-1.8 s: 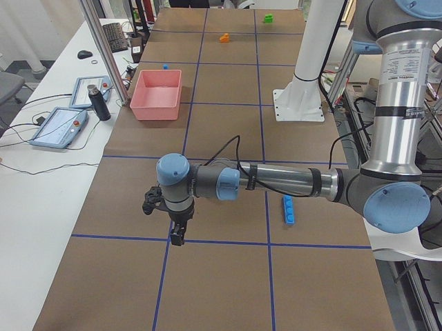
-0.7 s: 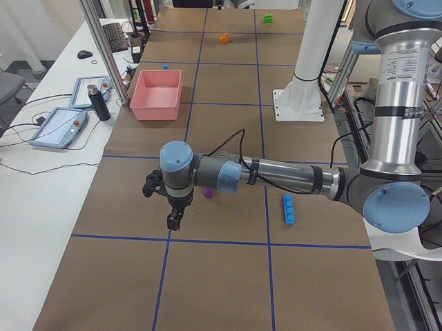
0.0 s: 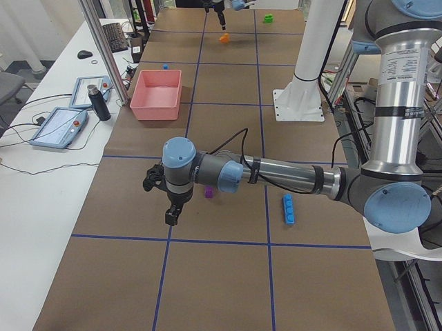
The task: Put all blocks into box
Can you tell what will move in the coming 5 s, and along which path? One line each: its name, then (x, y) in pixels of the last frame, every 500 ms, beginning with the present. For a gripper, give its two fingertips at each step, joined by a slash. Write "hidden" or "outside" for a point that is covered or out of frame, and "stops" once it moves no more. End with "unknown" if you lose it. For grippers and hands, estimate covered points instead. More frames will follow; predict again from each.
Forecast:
orange block: (224, 38) (224, 38) (224, 38) (221, 32) (217, 25) (208, 14) (196, 14) (188, 22) (179, 31) (176, 41) (172, 48)
robot's left gripper: (175, 223)/(186, 202) (175, 222)/(186, 201) (175, 220)/(186, 199) (176, 217)/(187, 196) (181, 207)/(194, 189) (187, 197)/(204, 184) (193, 194)/(213, 185) (200, 188)/(219, 181) (201, 186)/(220, 180) (199, 186)/(218, 180) (198, 189)/(217, 183)
robot's right gripper: (225, 30)/(222, 25) (226, 38)/(224, 32) (225, 41)/(223, 36) (225, 40)/(225, 38) (220, 29)/(219, 27) (208, 16)/(207, 14) (196, 16)/(196, 14) (186, 24)/(185, 22) (180, 33)/(180, 31) (176, 42)/(176, 40) (172, 48)/(172, 46)

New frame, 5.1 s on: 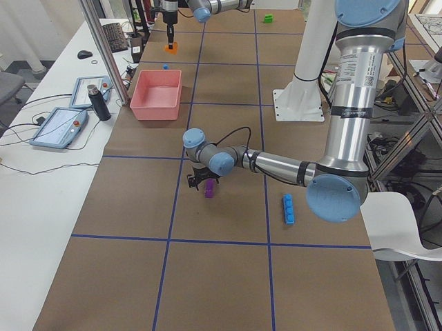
orange block: (171, 48) (170, 58) (168, 67) (170, 80) (172, 94) stops
purple block: (209, 188) (209, 188) (209, 188) (212, 180) (214, 171) (200, 136) (184, 98) (170, 83) (156, 76) stops
robot's left gripper: (199, 189)/(217, 183) (200, 191)/(218, 185) (203, 194)/(220, 187) (209, 192)/(215, 188) (212, 175)/(218, 171) (209, 143)/(214, 138) (196, 104)/(199, 98) (173, 90)/(175, 85) (161, 83)/(163, 77) stops
robot's right gripper: (172, 49)/(171, 47) (169, 61)/(169, 58) (169, 69)/(169, 67) (168, 71)/(168, 67) (165, 66)/(165, 59) (166, 53)/(167, 47) (169, 51)/(170, 43) (170, 53)/(170, 44) (165, 61)/(166, 53) (164, 70)/(165, 62) (166, 72)/(167, 64)

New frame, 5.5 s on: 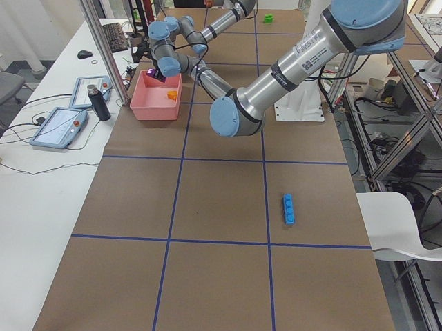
purple block: (153, 74) (153, 74) (154, 77) (159, 92) (162, 103) stops
small blue block: hidden hidden hidden hidden hidden hidden (154, 77) (162, 92) stops
robot's left gripper: (161, 81)/(163, 76) (159, 81)/(162, 76) (160, 83)/(162, 78) (160, 86)/(163, 75) (161, 83)/(165, 71) (171, 96)/(177, 85) (189, 124)/(197, 113) (213, 144)/(223, 132) (231, 163)/(244, 152) (247, 186)/(265, 176) (264, 199)/(281, 188)
robot's right gripper: (166, 73)/(167, 67) (163, 69)/(163, 66) (156, 57)/(156, 55) (149, 46)/(150, 44) (148, 54)/(149, 52) (151, 68)/(151, 65) (154, 77)/(154, 74) (154, 79)/(154, 73) (154, 70)/(156, 62) (170, 52)/(172, 43) (190, 34)/(190, 25)

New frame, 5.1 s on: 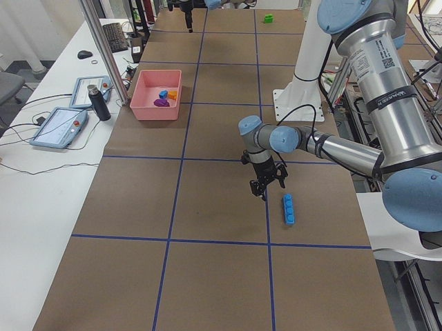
long blue block: (289, 209) (289, 209) (289, 209) (289, 209) (289, 209) (289, 209) (289, 208) (290, 208) (289, 197) (284, 182) (270, 166)
robot's left gripper: (265, 200)/(282, 189) (274, 206)/(291, 194) (282, 205)/(298, 193) (280, 206)/(296, 196) (279, 208)/(295, 198) (281, 210)/(297, 200) (284, 210)/(296, 202) (288, 207)/(293, 203) (288, 198)/(292, 194) (285, 177)/(290, 173) (269, 160)/(273, 156)
robot's right gripper: (192, 33)/(192, 24) (204, 26)/(202, 17) (208, 22)/(206, 13) (210, 22)/(208, 13) (211, 21)/(208, 13) (210, 21)/(208, 13) (210, 21)/(208, 12) (210, 21)/(208, 13) (210, 21)/(208, 12) (210, 19)/(208, 10) (224, 14)/(221, 6)

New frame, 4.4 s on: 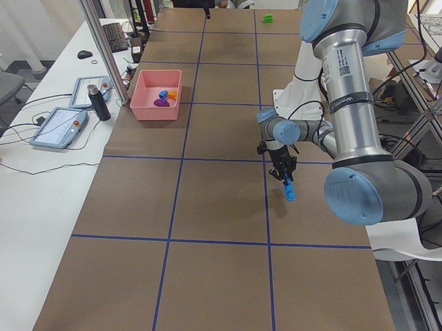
long blue block: (288, 186) (274, 170) (260, 155) (247, 144) (240, 139) (234, 134) (232, 133) (223, 122) (215, 112) (206, 101) (198, 88)
robot's left gripper: (286, 183)/(290, 180) (274, 163)/(279, 159) (257, 153)/(261, 148) (243, 141)/(247, 137) (234, 134)/(237, 129) (231, 132)/(235, 127) (230, 131)/(234, 126) (222, 123)/(226, 119) (213, 108)/(216, 104) (205, 99)/(209, 95) (196, 82)/(199, 77)
robot's right gripper: (210, 19)/(207, 11) (219, 15)/(216, 7) (238, 11)/(234, 4) (255, 11)/(251, 5) (262, 15)/(258, 10) (265, 18)/(261, 13) (267, 19)/(263, 14) (269, 19)/(265, 15) (269, 20)/(266, 15) (269, 20)/(267, 17) (269, 20)/(268, 19)

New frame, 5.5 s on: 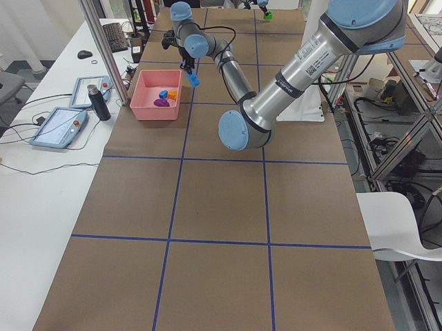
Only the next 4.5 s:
small blue block: (163, 94) (163, 94) (163, 94) (161, 92) hidden hidden (160, 91) (160, 91) (156, 90) (146, 89)
long blue block: (191, 75) (179, 71) (160, 70) (158, 90) hidden hidden (157, 98) stops
green block: (268, 16) (264, 1) hidden hidden hidden (189, 2) (177, 25) (167, 49) (162, 72) (162, 90)
robot's left gripper: (190, 74)/(193, 70) (179, 71)/(180, 67) (159, 71)/(160, 67) (156, 78)/(158, 70) (151, 92)/(154, 78) (140, 127)/(145, 112) (134, 175)/(143, 159) (140, 214)/(151, 197) (149, 232)/(160, 214) (157, 242)/(167, 222)
robot's right gripper: (269, 17)/(267, 15) (265, 0)/outside outside outside outside outside (180, 23)/(179, 20) (166, 51)/(166, 48) (162, 65)/(162, 60) (161, 53)/(161, 45)

